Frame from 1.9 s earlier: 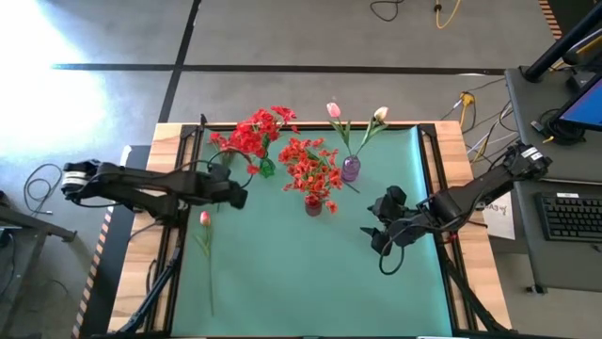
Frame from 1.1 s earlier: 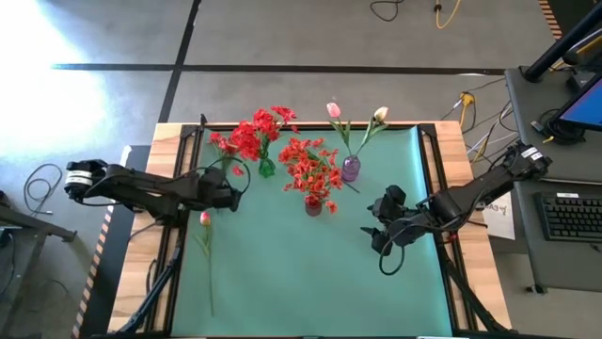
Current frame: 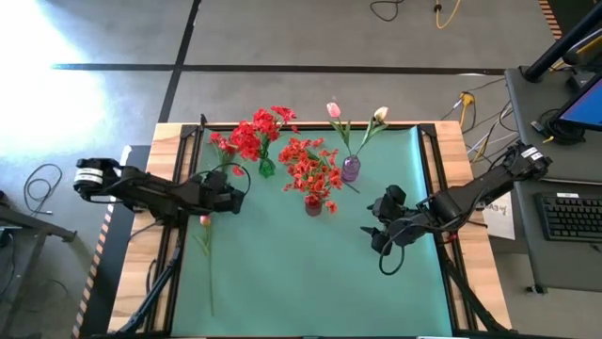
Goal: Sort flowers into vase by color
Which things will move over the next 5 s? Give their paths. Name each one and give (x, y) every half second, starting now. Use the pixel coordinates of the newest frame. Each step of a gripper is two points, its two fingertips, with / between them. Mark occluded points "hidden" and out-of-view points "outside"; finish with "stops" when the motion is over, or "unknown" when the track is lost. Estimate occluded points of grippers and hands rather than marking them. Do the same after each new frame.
red flower bunch: (225, 164) (226, 164) (230, 163) (232, 165) (237, 175) (240, 184) (240, 185) (238, 190) (237, 195) (239, 206) (255, 226)
robot's left gripper: (221, 180)/(229, 183) (222, 182)/(228, 183) (224, 182)/(224, 182) (226, 184)/(226, 184) (229, 197)/(229, 197) (226, 204)/(232, 206) (225, 196)/(234, 199) (230, 198)/(236, 200) (234, 199)/(234, 199) (224, 219)/(224, 219) (227, 236)/(227, 236)

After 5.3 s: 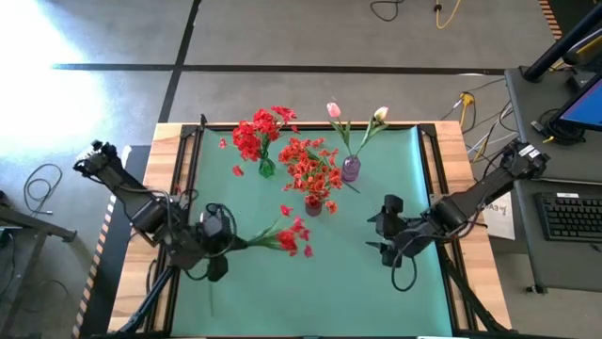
red flower bunch: (272, 241) (286, 245) (269, 239) (263, 219) (297, 238) (304, 229) (305, 226) (305, 225) (305, 225) (306, 224) (307, 219)
robot's left gripper: (246, 243)/(246, 243) (267, 243)/(267, 243) (264, 238)/(264, 238) (269, 213)/(269, 213) (296, 235)/(296, 235) (300, 225)/(300, 225) (309, 224)/(309, 226) (310, 220)/(310, 233) (303, 223)/(302, 238) (320, 221)/(319, 237) (328, 223)/(327, 232)
robot's right gripper: (367, 242)/(368, 223) (346, 255)/(344, 232) (317, 249)/(318, 225) (312, 233)/(315, 213) (306, 243)/(307, 222) (301, 239)/(302, 218) (300, 233)/(300, 223) (306, 230)/(306, 230) (313, 230)/(313, 230) stops

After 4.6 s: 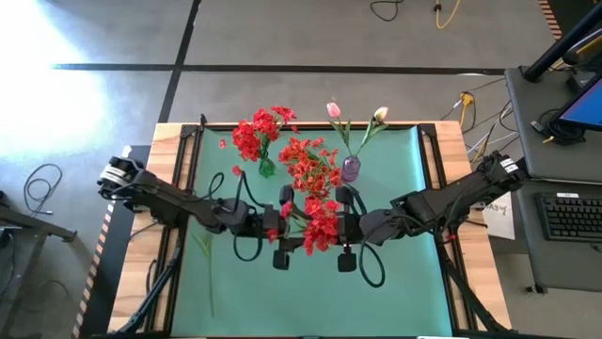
red flower bunch: (306, 224) (307, 218) (281, 199) (256, 180) (243, 156) (249, 146) (255, 135) stops
robot's left gripper: (322, 222)/(321, 238) (327, 224)/(327, 230) (322, 223)/(322, 224) (288, 206)/(288, 206) (262, 152)/(262, 152) (267, 135)/(267, 135) stops
robot's right gripper: (313, 230)/(313, 230) (313, 233)/(313, 227) (314, 237)/(314, 222) (322, 231)/(322, 214) stops

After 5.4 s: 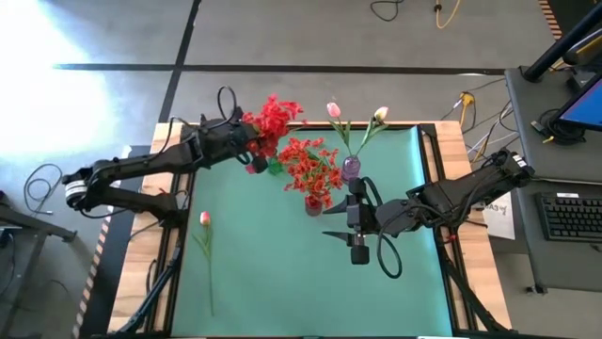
robot's left gripper: (274, 131)/(274, 131) (277, 134)/(277, 134) (277, 134)/(277, 134) (273, 136)/(273, 136) (273, 138)/(273, 138) (272, 139)/(272, 140) (267, 135)/(271, 143) (270, 136)/(273, 142) (273, 143)/(273, 143) (270, 144)/(271, 145) (267, 139)/(269, 145)

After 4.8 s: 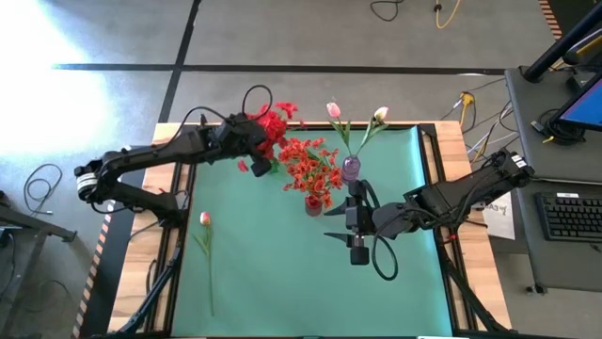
robot's left gripper: (269, 140)/(271, 143) (264, 135)/(268, 144) (256, 132)/(261, 144) (247, 132)/(253, 143) (242, 159)/(246, 170) (245, 200)/(246, 212) (256, 220)/(258, 231) (246, 224)/(250, 233) (214, 229)/(222, 234) (206, 236)/(216, 241) (203, 241)/(215, 245)
robot's right gripper: (325, 232)/(325, 216) (325, 232)/(325, 216) (326, 232)/(326, 216) (335, 230)/(335, 214) (349, 227)/(351, 213) (354, 228)/(357, 215) (352, 212)/(359, 202) (355, 204)/(363, 197) (355, 203)/(363, 196) (353, 206)/(359, 198) (352, 206)/(358, 197)

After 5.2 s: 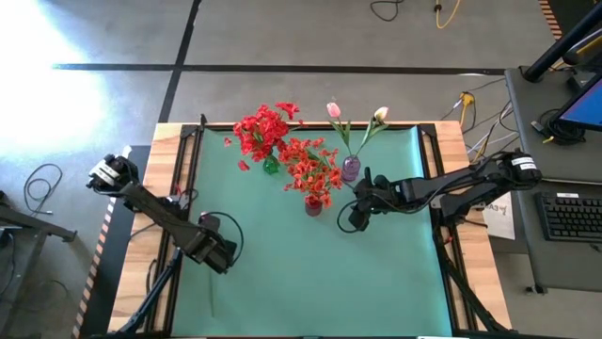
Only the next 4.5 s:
pink tulip: (207, 256) (206, 255) (205, 253) (205, 253) (223, 260) (248, 264) (267, 258) (284, 254) (295, 250) (299, 247)
robot's left gripper: (203, 243)/(215, 247) (203, 241)/(211, 244) (206, 242)/(207, 242) (209, 244)/(209, 244) (233, 251)/(233, 251) (258, 262)/(258, 262) (280, 259)/(280, 259) (296, 251)/(296, 251) (307, 247)/(307, 247) (308, 244)/(308, 244)
robot's right gripper: (352, 206)/(358, 197) (350, 206)/(357, 197) (350, 206)/(357, 197) (350, 206)/(357, 197) (351, 213)/(356, 204) (358, 228)/(361, 218) (333, 244)/(332, 231) (313, 252)/(311, 238) (302, 257)/(301, 243) (300, 252)/(300, 243)

